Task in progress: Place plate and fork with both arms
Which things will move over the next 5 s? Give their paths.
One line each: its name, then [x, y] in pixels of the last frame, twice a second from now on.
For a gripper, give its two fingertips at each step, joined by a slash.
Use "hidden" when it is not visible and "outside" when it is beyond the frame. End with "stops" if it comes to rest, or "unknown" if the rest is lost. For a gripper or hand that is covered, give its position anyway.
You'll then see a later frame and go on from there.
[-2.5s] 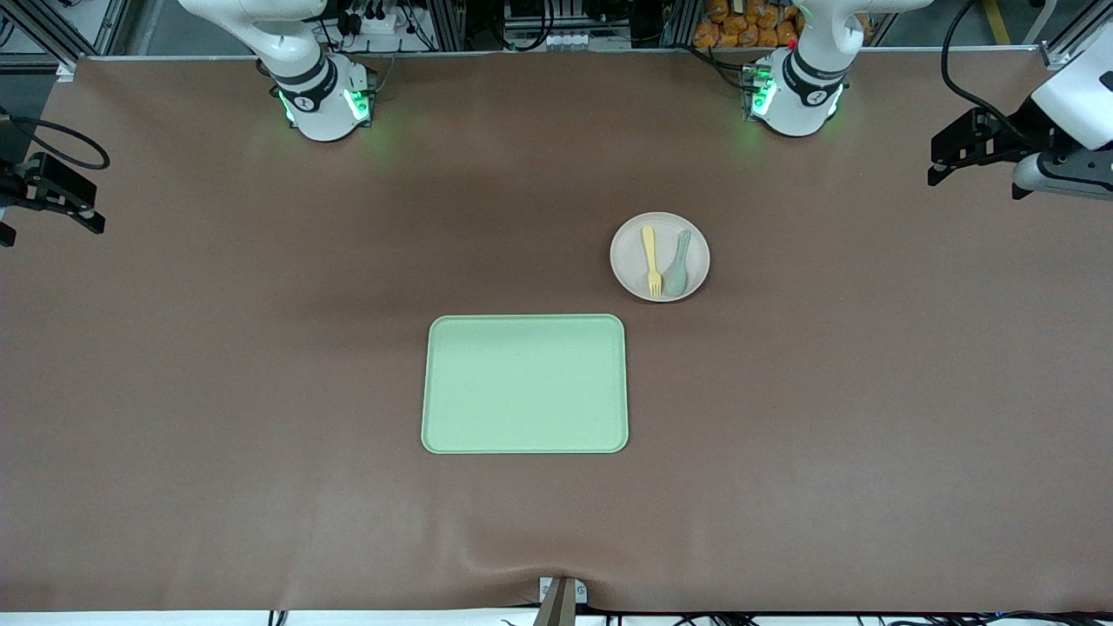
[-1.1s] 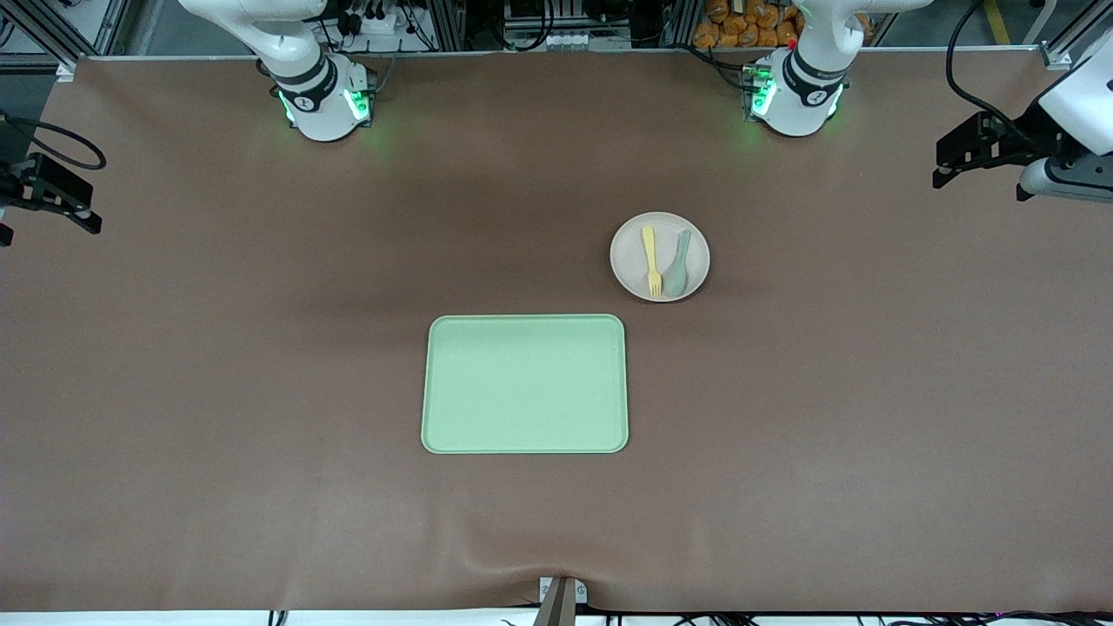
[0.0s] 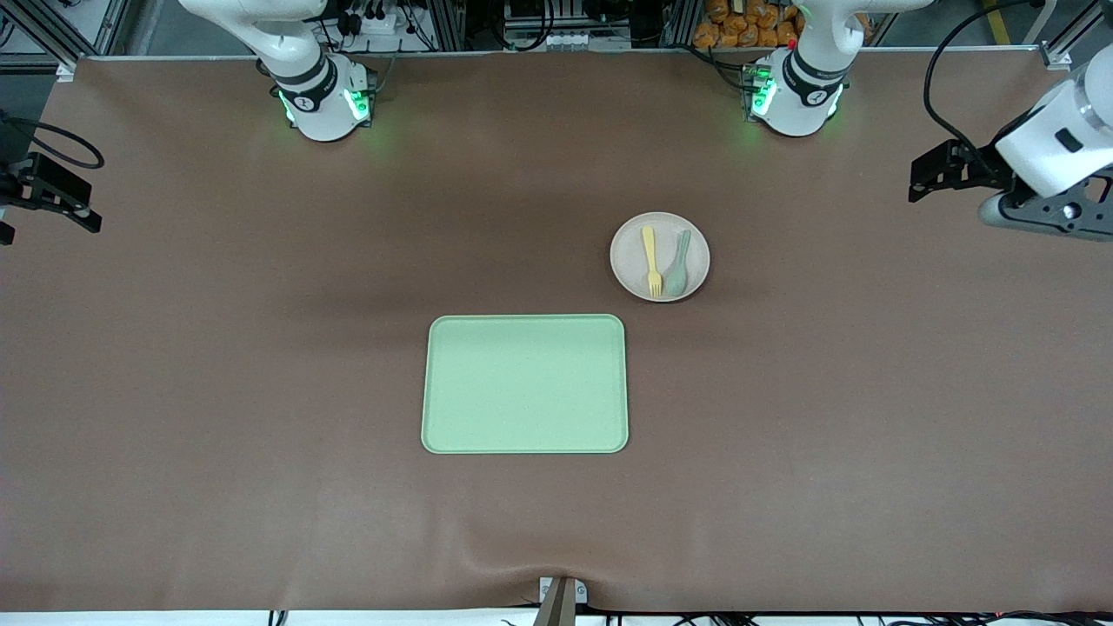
robot's left gripper: [913, 195]/[984, 206] [882, 226]/[948, 237] [845, 241]/[908, 251] [806, 257]/[862, 267] [756, 267]/[807, 277] [709, 279]/[755, 287] [683, 277]/[726, 283] [687, 270]/[729, 276] [690, 258]/[733, 263] [692, 255]/[729, 260] [704, 259]/[711, 260]

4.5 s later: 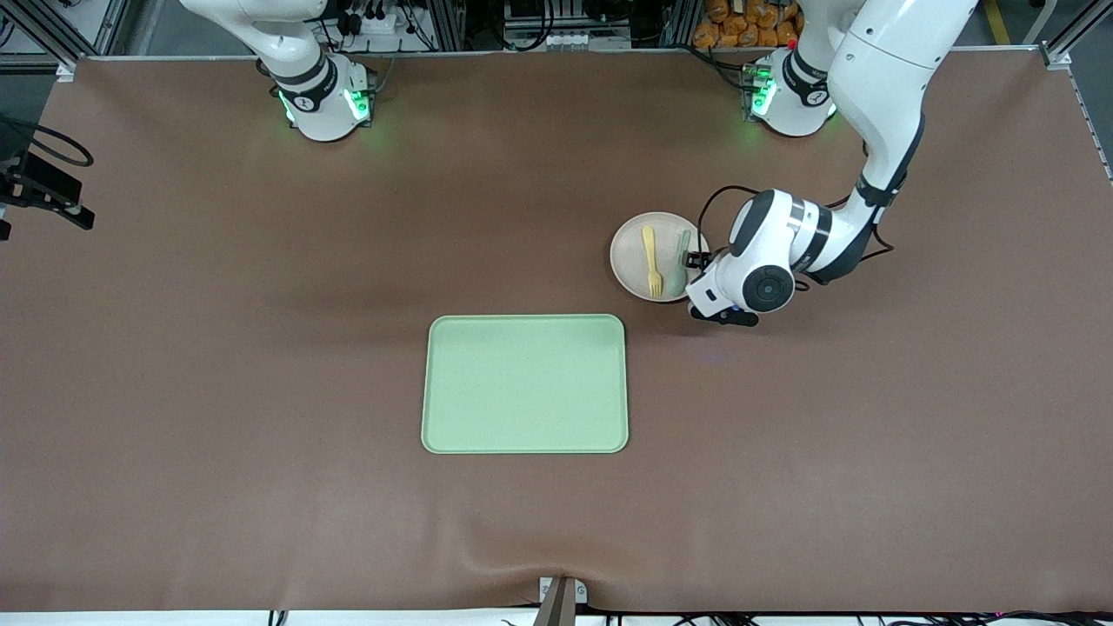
round beige plate: [661, 257] [666, 257] [663, 277] [660, 311] [652, 343] [618, 356] [584, 369] [553, 381] [544, 379] stops
yellow fork: [652, 261] [659, 259] [657, 278] [654, 315] [646, 348] [613, 361] [580, 373] [550, 384] [540, 382] stops
grey-green spoon: [678, 263] [685, 263] [685, 283] [684, 317] [679, 348] [644, 360] [609, 372] [578, 383] [568, 383] stops
robot's left gripper: [692, 255]/[729, 260] [704, 259]/[711, 260] [707, 277]/[709, 278] [722, 307]/[724, 307] [700, 337]/[703, 338] [646, 370]/[648, 370] [613, 376]/[615, 376] [600, 372]/[602, 372] [590, 371]/[592, 371] [573, 379]/[596, 379] [620, 427]/[665, 422]
robot's right gripper: [10, 233]/[89, 223] [12, 233]/[90, 222] [13, 232]/[91, 222] [13, 232]/[91, 222] [13, 232]/[90, 222] [7, 232]/[85, 222] [4, 232]/[82, 223] [31, 254]/[103, 245] [49, 262]/[119, 252] [91, 286]/[156, 275] [142, 300]/[206, 286]

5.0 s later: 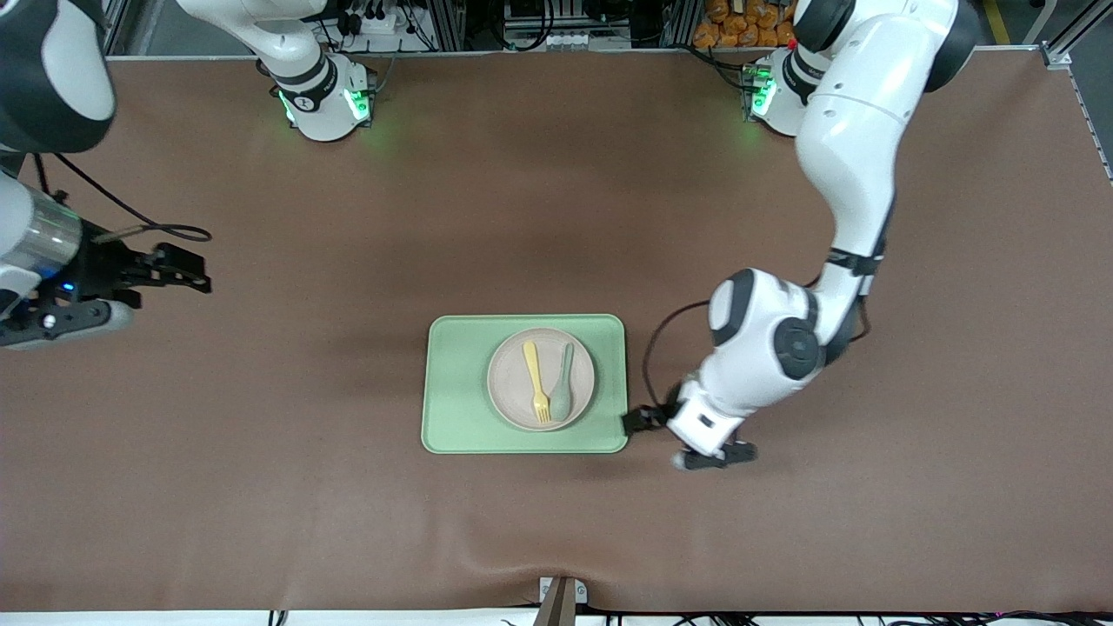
robot's left gripper: [620, 427]/[665, 422] [757, 462]/[806, 448] [830, 455]/[883, 438] [898, 408]/[958, 388] [933, 305]/[1001, 293] [944, 259]/[1017, 259] [946, 222]/[1022, 227] [958, 203]/[1036, 208] [967, 198]/[1045, 202] stops
robot's right gripper: [142, 300]/[206, 286] [270, 354]/[330, 335] [370, 391]/[425, 375] [446, 395]/[493, 381] [481, 397]/[521, 384] [503, 389]/[537, 378] [507, 386]/[538, 376] [509, 385]/[536, 376] [511, 384]/[538, 375] [518, 381]/[537, 374] [524, 381]/[532, 378]

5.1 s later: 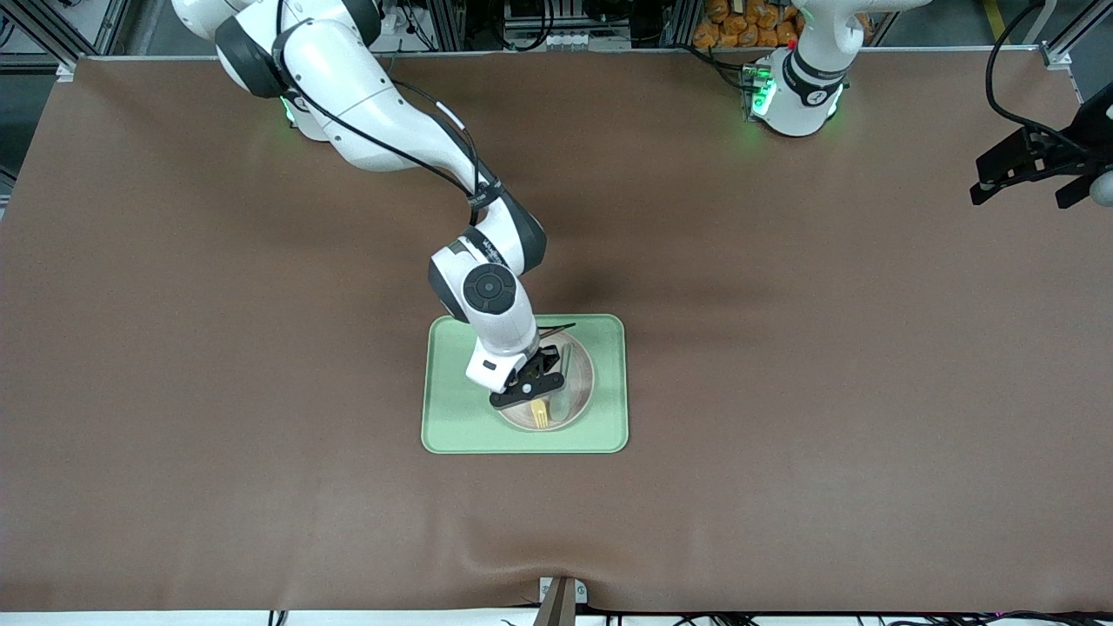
yellow fork: [534, 386] [504, 396] [474, 406] [456, 410] [453, 404] stops
robot's left gripper: [974, 199]/[1053, 201] [958, 202]/[1035, 206] [954, 204]/[1031, 208] [954, 204]/[1031, 208] [954, 204]/[1030, 208] [953, 204]/[1030, 209] [952, 205]/[1028, 210] stops
robot's right gripper: [524, 382]/[532, 380] [513, 384]/[522, 382] [457, 403]/[467, 402] [441, 396]/[450, 395] [438, 391]/[462, 390] [380, 396]/[432, 397] [231, 396]/[290, 397] [112, 358]/[181, 350] [41, 264]/[116, 265] [43, 240]/[119, 241] [16, 240]/[98, 243]

